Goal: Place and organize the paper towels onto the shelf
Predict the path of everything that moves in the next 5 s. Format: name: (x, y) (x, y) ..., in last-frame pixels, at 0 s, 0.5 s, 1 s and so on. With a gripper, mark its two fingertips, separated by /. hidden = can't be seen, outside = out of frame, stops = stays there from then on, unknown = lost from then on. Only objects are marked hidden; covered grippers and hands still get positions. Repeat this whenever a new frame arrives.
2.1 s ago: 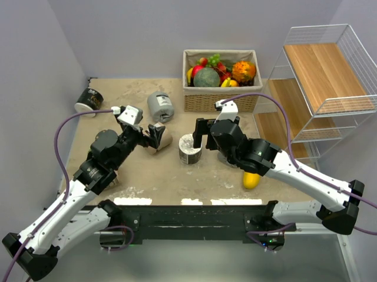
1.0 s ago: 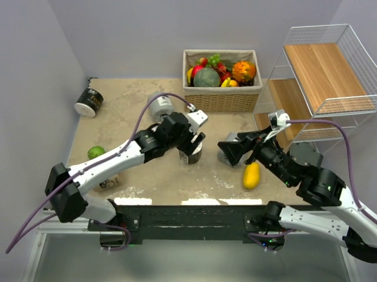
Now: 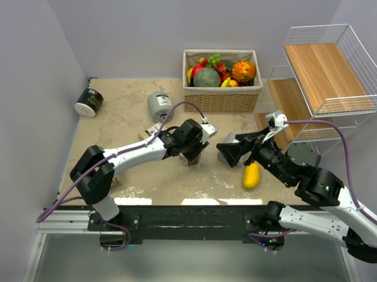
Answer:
black-wrapped paper towel roll: (190, 150) (184, 122) (190, 127) (192, 127) (193, 129) (193, 130) (194, 131) (217, 113) (248, 86) (297, 68) (318, 38)
robot's left gripper: (193, 150)/(198, 155) (180, 120)/(186, 122) (181, 126)/(183, 129) (182, 126)/(182, 129) (185, 127)/(184, 130) (185, 127)/(184, 130) (185, 129)/(182, 135) (177, 120)/(183, 129) (152, 123)/(169, 131) (141, 128)/(160, 136) (139, 127)/(159, 135)
robot's right gripper: (216, 144)/(234, 135) (208, 146)/(223, 137) (201, 149)/(209, 137) (201, 143)/(208, 133) (207, 140)/(215, 132) (197, 138)/(205, 130) (198, 135)/(201, 132) (217, 125)/(223, 121) (241, 89)/(252, 87) (279, 63)/(293, 61) (299, 36)/(313, 34)

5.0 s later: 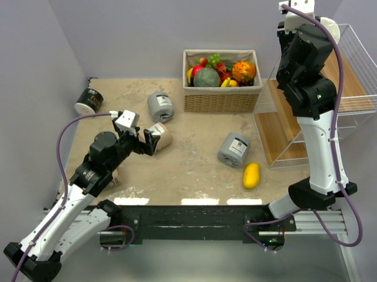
robot's left gripper: (139, 127)/(159, 135) (139, 128)/(159, 135) (139, 128)/(159, 135) (138, 127)/(158, 135) (138, 127)/(158, 135) (138, 127)/(158, 135) (137, 127)/(157, 134) (126, 128)/(149, 131) (104, 105)/(126, 101) (89, 107)/(106, 98) (84, 104)/(99, 95)
robot's right gripper: (299, 36)/(313, 34) (304, 38)/(318, 36) (304, 36)/(326, 32) (301, 29)/(329, 26) (292, 37)/(303, 35) (301, 46)/(309, 44) (284, 49)/(296, 47) (217, 98)/(238, 88) (209, 130)/(225, 119) (206, 140)/(219, 126) (204, 142)/(216, 126)

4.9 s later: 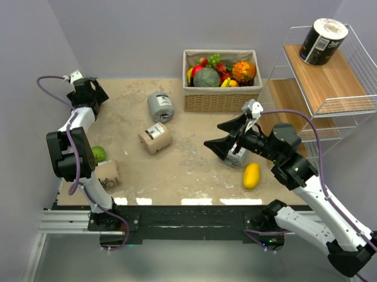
black-wrapped paper towel roll: hidden (89, 102) (89, 102) (90, 101) (93, 98) (92, 98) (91, 98) (91, 98) (91, 97) (94, 97) (103, 99)
robot's left gripper: (85, 104)/(101, 95) (83, 106)/(98, 96) (80, 108)/(95, 98) (83, 106)/(96, 97) (92, 103)/(101, 98) (93, 107)/(103, 101) (88, 106)/(100, 98) (88, 109)/(100, 100) (90, 104)/(99, 97) (93, 102)/(98, 98) (99, 103)/(104, 99)
robot's right gripper: (205, 141)/(217, 125) (202, 143)/(214, 128) (200, 144)/(212, 130) (199, 144)/(211, 130) (198, 142)/(210, 129) (198, 141)/(212, 128) (200, 140)/(213, 127) (201, 137)/(214, 125) (201, 134)/(215, 122) (201, 133)/(216, 121) (204, 131)/(220, 120)

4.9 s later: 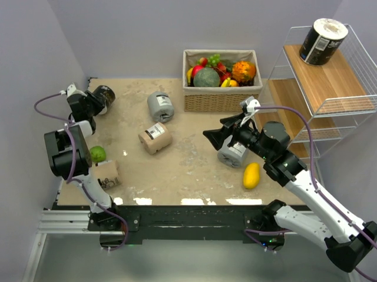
black-wrapped paper towel roll: (101, 100) (117, 101) (151, 124) (156, 129) (157, 129) (162, 128) (188, 127) (216, 112) (250, 78) (302, 69) (323, 68)
robot's left gripper: (98, 102)/(103, 99) (111, 100)/(116, 98) (141, 126)/(145, 126) (145, 130)/(148, 130) (146, 131)/(148, 131) (146, 131)/(149, 132) (143, 127)/(149, 129) (130, 120)/(144, 121) stops
robot's right gripper: (204, 131)/(220, 120) (197, 125)/(212, 115) (174, 123)/(184, 119) (162, 128)/(170, 126) (162, 126)/(165, 125) (165, 127)/(168, 125) (190, 130)/(195, 127) (209, 107)/(217, 104) (244, 74)/(254, 72) (282, 68)/(294, 66) (308, 67)/(321, 66)

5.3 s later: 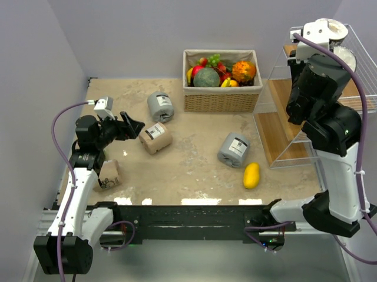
black-wrapped paper towel roll: (335, 68) (334, 69) (334, 69) (334, 72) (334, 73) (337, 73) (345, 73) stops
robot's right gripper: (311, 64)/(324, 63) (314, 65)/(327, 63) (321, 59)/(343, 58) (313, 55)/(346, 53) (288, 61)/(302, 58) (304, 78)/(315, 77) (305, 72)/(316, 71) (272, 76)/(285, 74) (225, 126)/(241, 117) (226, 154)/(240, 139) (226, 158)/(237, 142)

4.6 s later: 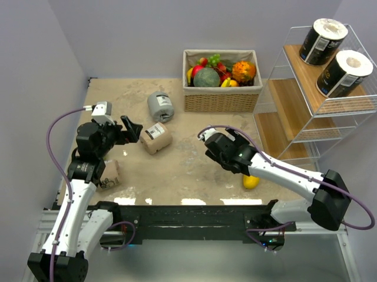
gray-wrapped paper towel roll: hidden (234, 150) (234, 150) (233, 148) (211, 153) (205, 152) (206, 150) (206, 150) (206, 150) (212, 138) (239, 100)
robot's right gripper: (227, 154)/(240, 139) (226, 160)/(237, 144) (228, 158)/(237, 144) (229, 151)/(234, 143) (209, 151)/(216, 145) (206, 147)/(217, 139) (196, 145)/(208, 137) (194, 151)/(204, 144) (196, 151)/(203, 146) (204, 146)/(210, 142) (226, 105)/(232, 101)

